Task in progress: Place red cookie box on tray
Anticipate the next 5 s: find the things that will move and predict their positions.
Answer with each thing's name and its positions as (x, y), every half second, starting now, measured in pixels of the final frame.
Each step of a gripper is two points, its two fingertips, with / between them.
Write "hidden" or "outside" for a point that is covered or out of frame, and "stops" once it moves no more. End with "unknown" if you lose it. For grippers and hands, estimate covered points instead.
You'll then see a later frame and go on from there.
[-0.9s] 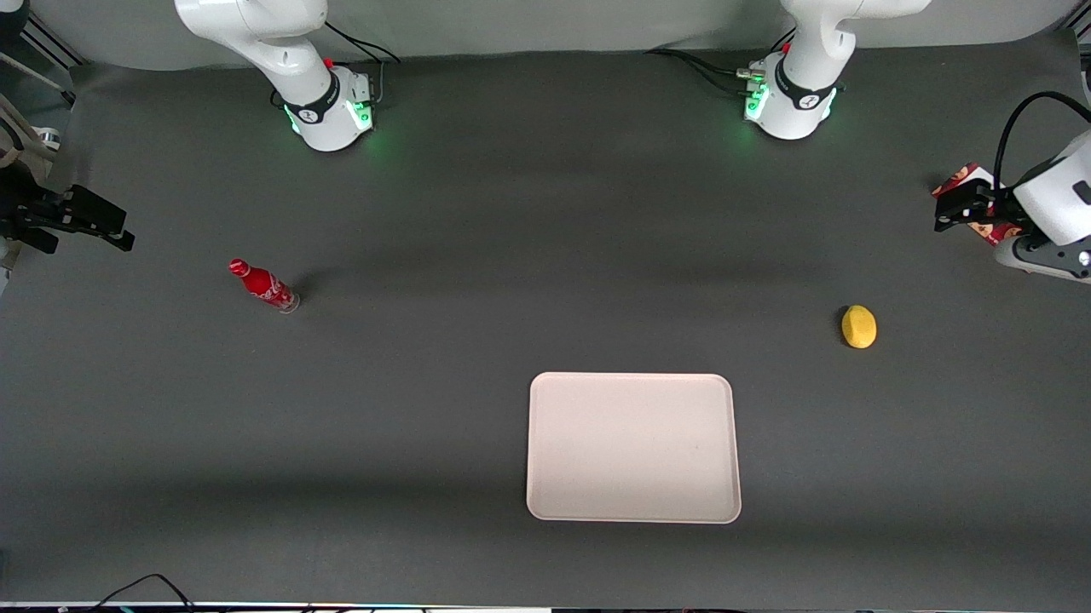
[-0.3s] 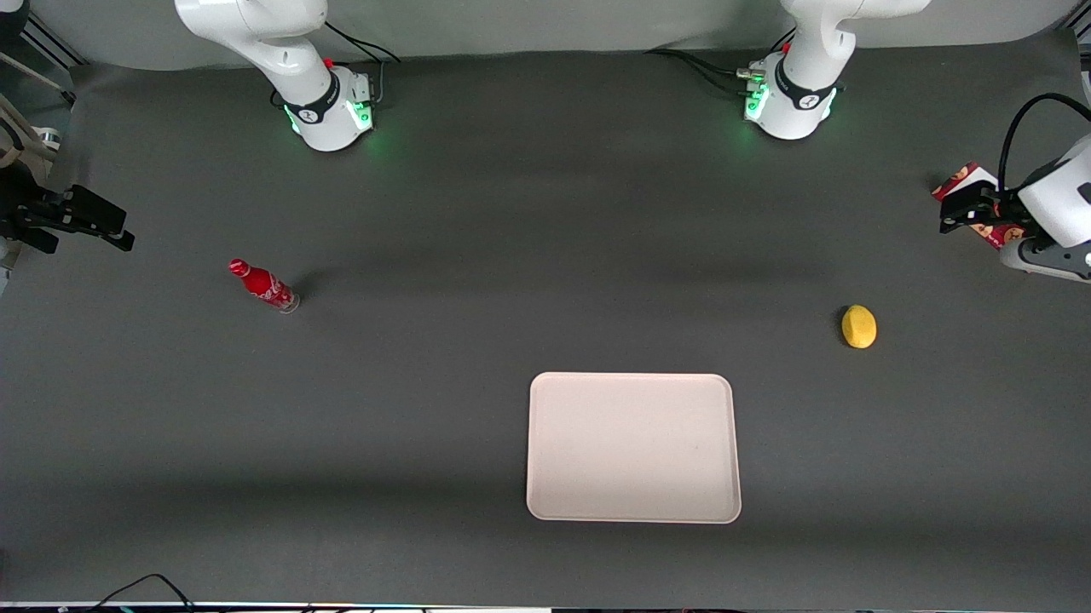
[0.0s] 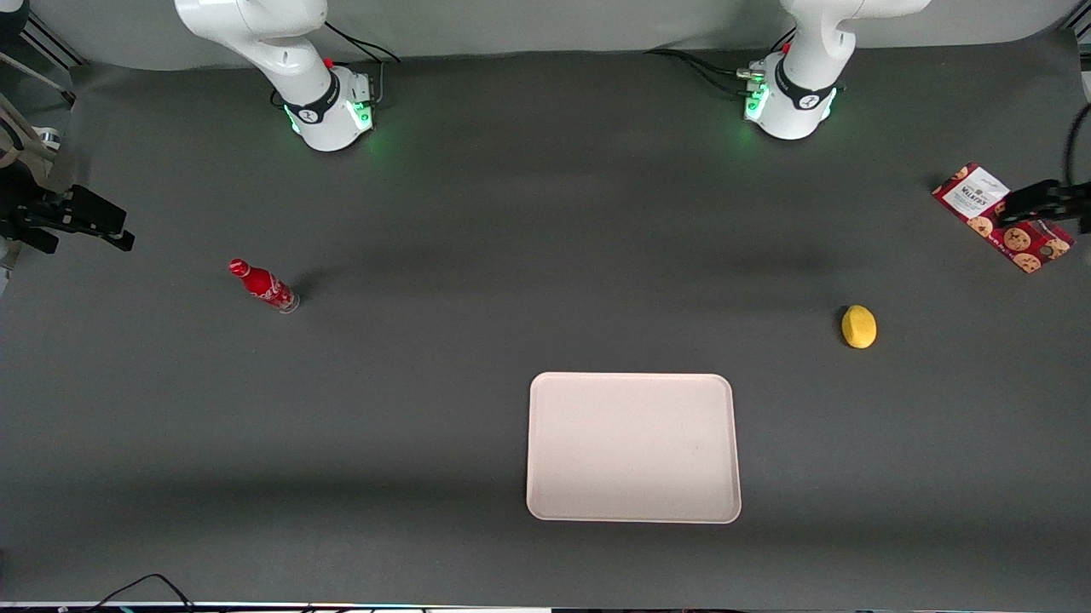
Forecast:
red cookie box: (1002, 218) (1002, 218) (1002, 218) (1002, 218) (1015, 225) (1051, 249) (1052, 292) (898, 353) (794, 394) (716, 425) (717, 428)
right gripper: (997, 221)/(1004, 201) (1015, 219)/(1025, 204) (1033, 216)/(1046, 208) (1005, 221)/(1024, 209) (1007, 229)/(1028, 216) (1033, 240)/(1052, 228) outside (888, 351)/(920, 345) (780, 391)/(811, 387) (708, 415)/(740, 414) (743, 394)/(780, 393)

